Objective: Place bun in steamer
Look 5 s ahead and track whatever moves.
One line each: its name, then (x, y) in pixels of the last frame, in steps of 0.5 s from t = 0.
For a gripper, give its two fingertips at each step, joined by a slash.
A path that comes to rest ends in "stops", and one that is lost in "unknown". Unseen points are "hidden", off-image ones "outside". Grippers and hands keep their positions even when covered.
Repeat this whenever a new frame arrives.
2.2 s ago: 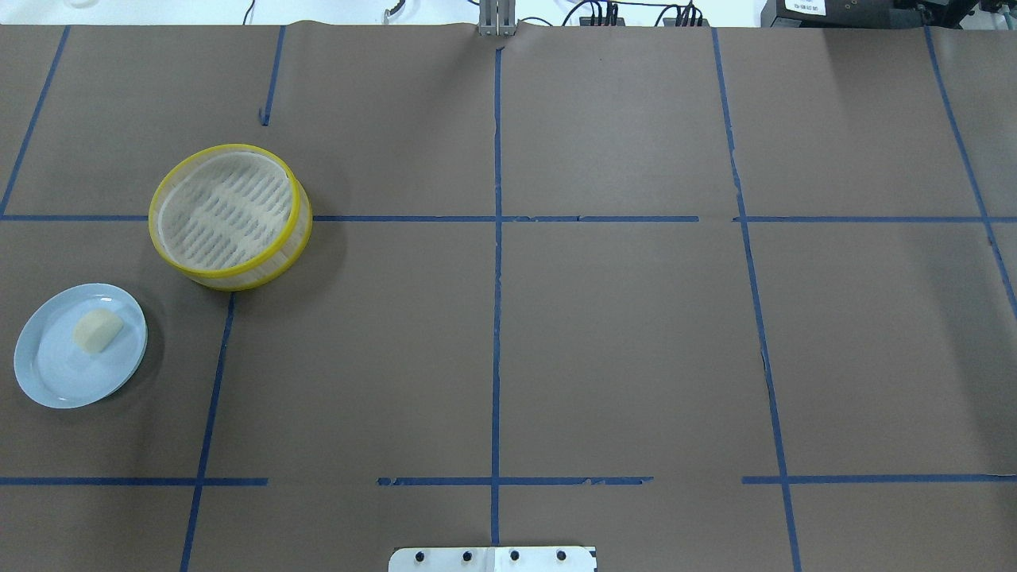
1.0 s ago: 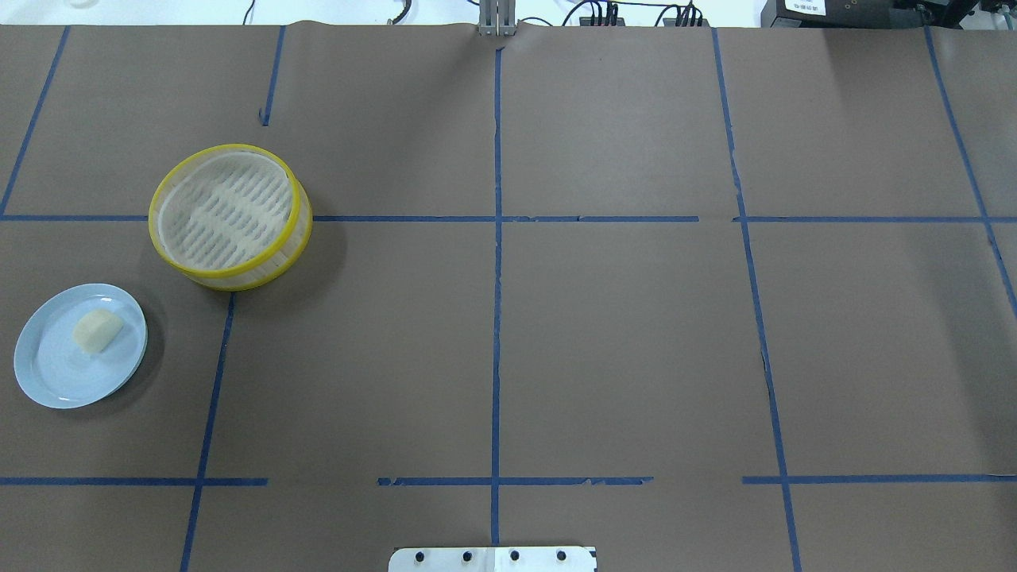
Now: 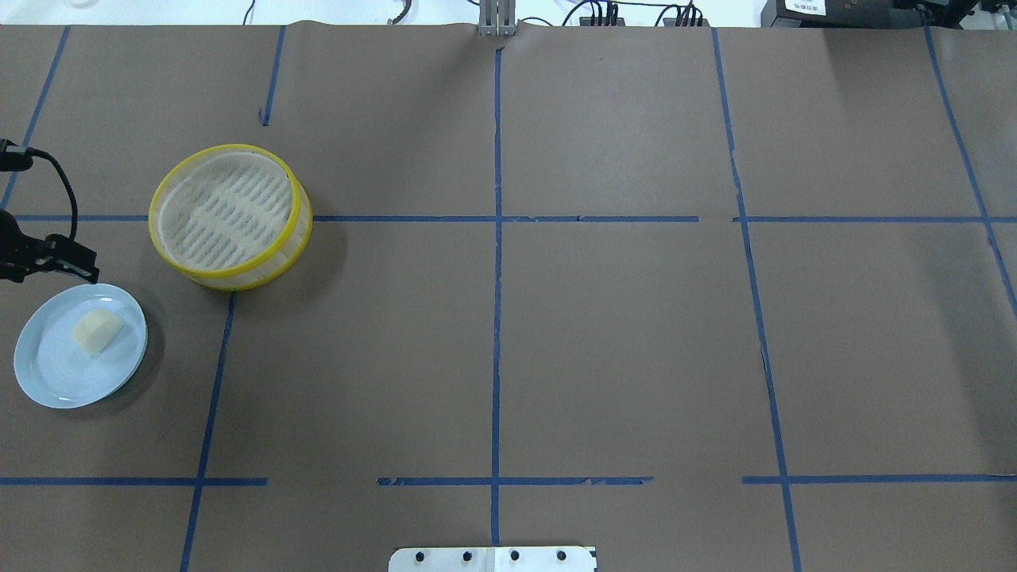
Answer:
robot's left gripper: (21, 272)/(89, 274) (47, 300)/(112, 302) (48, 313)/(110, 316) (52, 316)/(113, 320) (53, 320)/(113, 326) (54, 320)/(113, 327) (59, 322)/(113, 328) (66, 329)/(115, 334) (71, 331)/(115, 336) (82, 333)/(108, 336) (88, 333)/(103, 334)

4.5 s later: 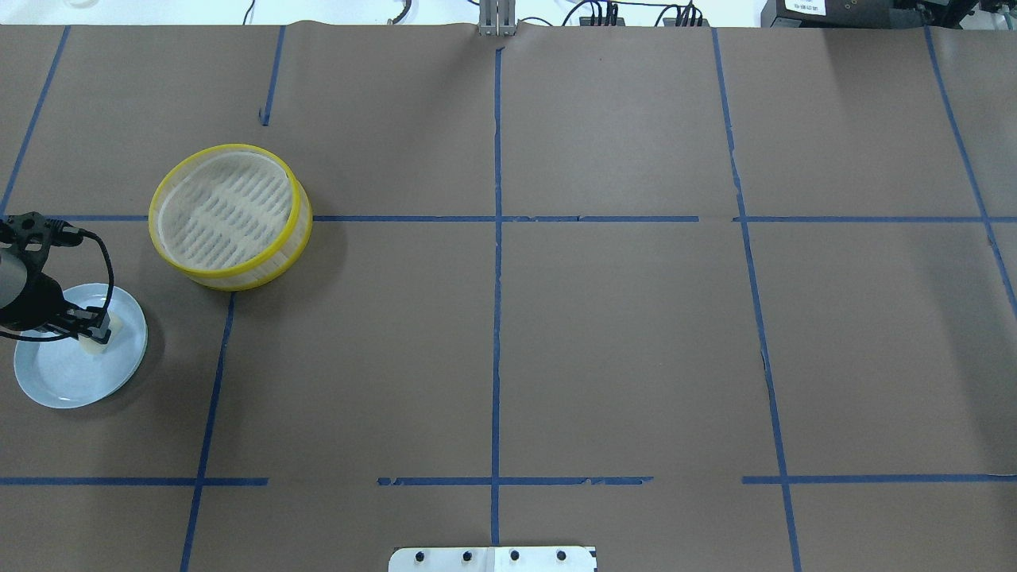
white bun: (99, 332) (98, 331) (80, 319) (39, 255) (63, 188) (160, 181) (235, 217) stops
robot's left gripper: (81, 333)/(109, 336) (88, 333)/(103, 335) (74, 331)/(89, 332) (15, 270)/(32, 271) (29, 175)/(49, 176) (162, 182)/(179, 182) (228, 220)/(243, 220) (220, 219)/(235, 220) (216, 219)/(234, 220) (189, 193)/(247, 197) (102, 143)/(167, 145)

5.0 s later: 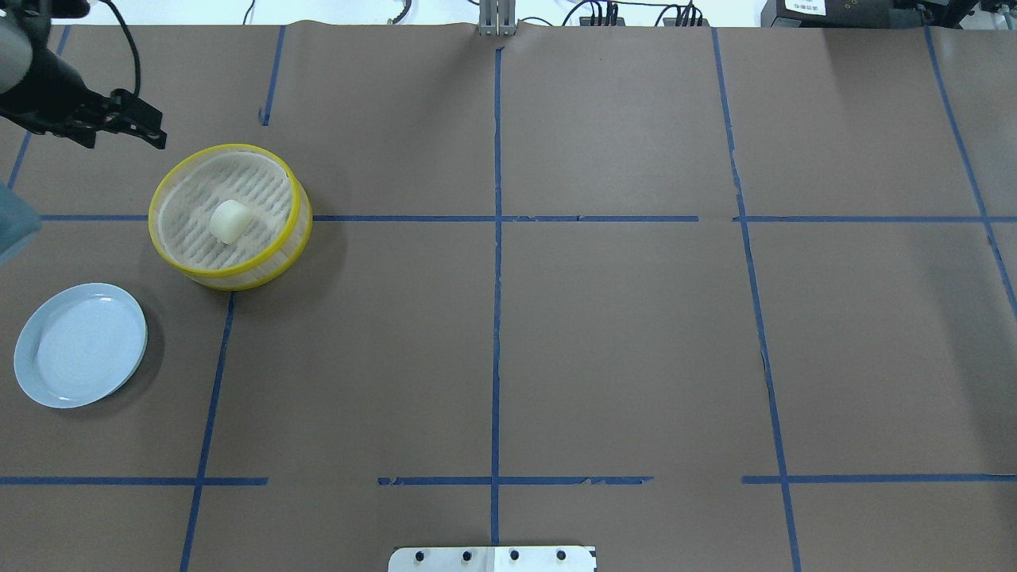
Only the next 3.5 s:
robot's left gripper: (93, 141)/(159, 143) outside outside outside outside stops

